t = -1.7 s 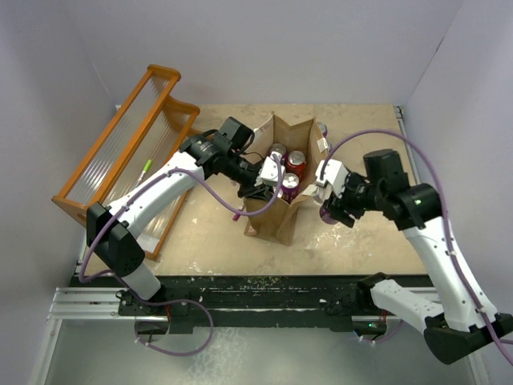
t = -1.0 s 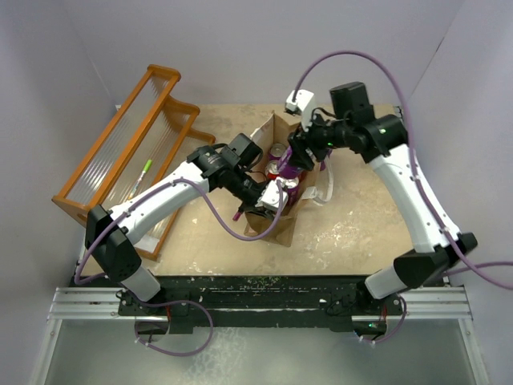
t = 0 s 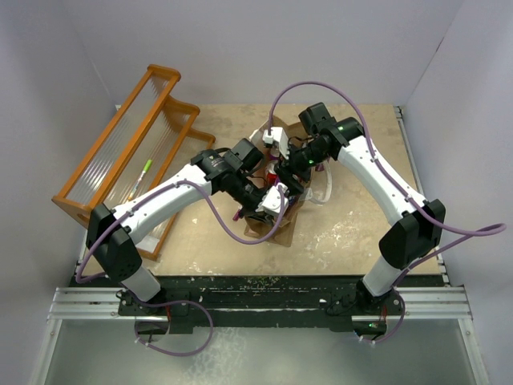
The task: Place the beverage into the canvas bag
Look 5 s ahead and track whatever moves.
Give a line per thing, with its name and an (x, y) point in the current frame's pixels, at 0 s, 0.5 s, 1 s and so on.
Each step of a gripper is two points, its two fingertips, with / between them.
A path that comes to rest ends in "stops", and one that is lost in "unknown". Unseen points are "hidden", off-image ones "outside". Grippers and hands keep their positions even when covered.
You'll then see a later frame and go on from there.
purple soda can: (286, 197) (287, 207) (285, 210) (284, 210) stops
purple soda can: (321, 163) hidden hidden hidden (325, 152) (325, 152) (325, 152) hidden hidden hidden hidden
robot's right gripper: (280, 195)/(282, 179) (285, 202)/(287, 186) (281, 207)/(285, 192) (280, 205)/(287, 190) (279, 207)/(286, 193) (275, 204)/(285, 191) (274, 204)/(283, 191) (265, 191)/(275, 177) (267, 172)/(276, 161) (259, 174)/(266, 167) (265, 178)/(267, 174)

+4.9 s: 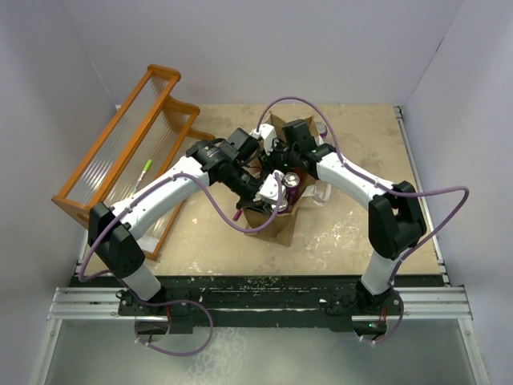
purple soda can: hidden hidden hidden hidden (325, 154) (325, 154) (325, 154) (326, 154) (329, 149) (320, 143) (289, 134)
robot's left gripper: (272, 216)/(272, 216) (272, 216)/(272, 216) (273, 215)/(273, 215) (273, 213)/(273, 213) (274, 207)/(273, 208) (281, 173)/(276, 197) (249, 128)/(260, 153) (242, 119)/(256, 144) (244, 122)/(256, 147) (254, 156)/(252, 186) (256, 189)/(251, 215)
robot's right gripper: (261, 176)/(265, 171) (274, 185)/(275, 183) (271, 185)/(273, 181) (269, 162)/(274, 155) (284, 136)/(290, 129) (335, 121)/(349, 114) (331, 147)/(351, 140) (314, 155)/(332, 146) (314, 154)/(327, 147) (341, 113)/(360, 103) (294, 130)/(307, 112)

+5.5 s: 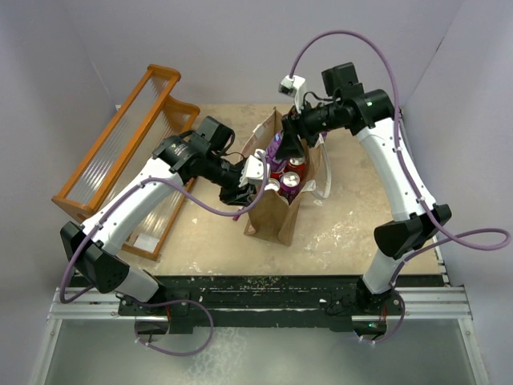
purple soda can: (281, 206) (281, 206) (282, 206) (285, 206) (287, 205) (289, 203) stops
purple soda can: (277, 151) (269, 188) (269, 201) hidden hidden hidden hidden hidden hidden hidden hidden
robot's right gripper: (276, 154)/(285, 140) (266, 184)/(271, 171) (260, 199)/(265, 187) (257, 206)/(263, 193) (257, 212)/(264, 197) (256, 217)/(263, 200) (256, 219)/(262, 202) (257, 220)/(263, 203) (257, 223)/(263, 204) (254, 220)/(260, 201) (259, 185)/(268, 168)

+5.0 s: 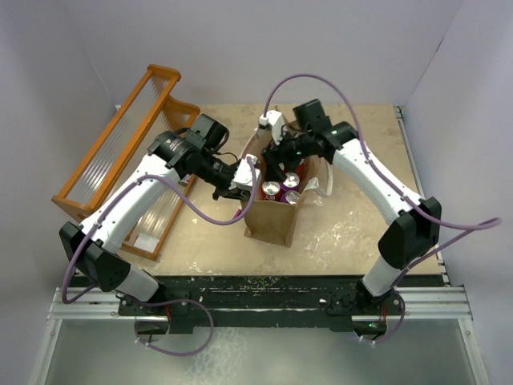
purple soda can: hidden hidden (320, 133) (320, 133) hidden hidden (318, 131) (297, 149) (284, 167) (277, 193) (274, 200)
robot's left gripper: (252, 202)/(252, 202) (254, 201)/(254, 201) (254, 201)/(254, 201) (254, 201)/(254, 201) (256, 199)/(256, 199) (256, 199)/(256, 199) (262, 188)/(259, 199) (269, 198)/(268, 203) (266, 210)/(266, 210) stops
robot's right gripper: (264, 179)/(274, 163) (307, 123)/(327, 107) (316, 106)/(339, 99) (309, 129)/(332, 124) (306, 139)/(326, 133) (309, 136)/(325, 132) (327, 91)/(346, 81) (304, 123)/(317, 106) (282, 172)/(290, 160) (278, 200)/(284, 190) (277, 210)/(282, 197)

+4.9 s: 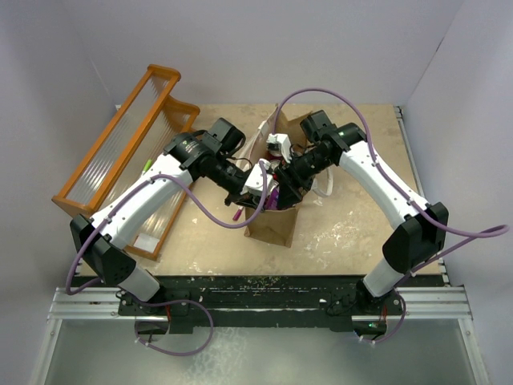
robot's right gripper: (278, 207)/(283, 195) (274, 212)/(279, 199) (272, 213)/(275, 198) (273, 212)/(275, 197) (272, 217)/(273, 201) (274, 218)/(276, 202) (280, 209)/(287, 193) (276, 210)/(280, 194) (278, 218)/(280, 202) (282, 224)/(284, 207) (278, 228)/(280, 211)

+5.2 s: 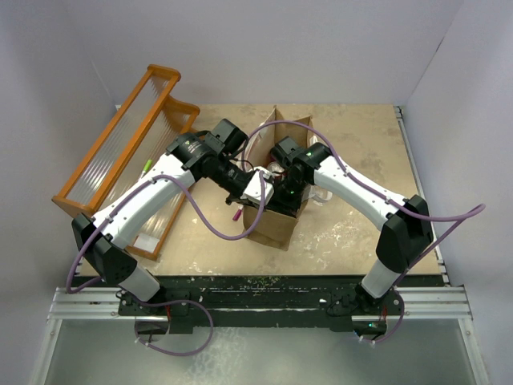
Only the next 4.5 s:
robot's left gripper: (266, 210)/(266, 210) (266, 210)/(266, 210) (264, 212)/(264, 212) (264, 209)/(264, 209) (264, 176)/(258, 198) (170, 94)/(198, 117) (131, 94)/(166, 106) (135, 97)/(169, 110) (136, 103)/(169, 116) (134, 104)/(166, 115)
robot's right gripper: (278, 229)/(280, 212) (279, 230)/(280, 212) (277, 228)/(279, 208) (282, 202)/(287, 184) (318, 132)/(337, 112) (389, 100)/(430, 91) (352, 132)/(384, 113) (290, 191)/(297, 166) (280, 220)/(282, 199) (277, 220)/(280, 203)

